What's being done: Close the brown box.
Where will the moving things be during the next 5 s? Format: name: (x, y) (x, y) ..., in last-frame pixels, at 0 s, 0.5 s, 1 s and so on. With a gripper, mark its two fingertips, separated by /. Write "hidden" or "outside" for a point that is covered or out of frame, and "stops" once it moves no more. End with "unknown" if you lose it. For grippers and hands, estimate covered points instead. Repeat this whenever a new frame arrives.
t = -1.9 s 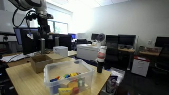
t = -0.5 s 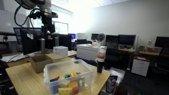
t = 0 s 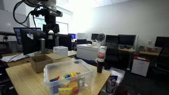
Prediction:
gripper: (55, 38)/(47, 38) (54, 39)/(47, 38) (55, 43)/(48, 42) (58, 46)/(52, 45) (60, 48)/(54, 47) (58, 48)/(54, 46) (59, 48)/(54, 47) (59, 48)/(55, 47) (58, 49)/(54, 47) (62, 53)/(58, 51) (65, 55)/(61, 53)

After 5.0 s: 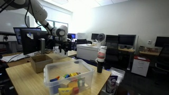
brown cardboard box: (44, 62) (44, 62) (44, 62) (44, 62) (43, 62) (42, 62) (42, 61) (41, 61) (40, 60) stops
gripper: (65, 55)/(61, 53) (65, 55)/(61, 53) (64, 55)/(61, 54) (63, 56)/(62, 56) (60, 57)/(60, 57) (57, 54)/(57, 54) (55, 51)/(55, 51) (52, 48)/(52, 48) (47, 47)/(47, 47) (44, 46)/(44, 46) (43, 46)/(43, 46)

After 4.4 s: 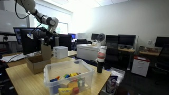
gripper: (44, 46)/(44, 46) (43, 46)/(43, 46) (42, 47)/(42, 47) (41, 43)/(41, 43) (42, 43)/(42, 43) (42, 40)/(42, 40) (43, 35)/(43, 35) (41, 32)/(41, 32) (42, 33)/(42, 33) (52, 45)/(49, 45) (54, 50)/(50, 48)

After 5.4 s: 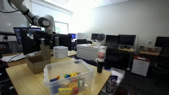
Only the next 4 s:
brown cardboard box: (39, 60) (39, 62) (38, 63) stops
gripper: (48, 49)/(47, 49) (41, 50)/(41, 50) (36, 53)/(36, 53) (34, 56)/(34, 56) (32, 59)/(32, 59) (30, 60)/(30, 60) (32, 53)/(32, 53) (35, 48)/(33, 47) (39, 41)/(35, 39)

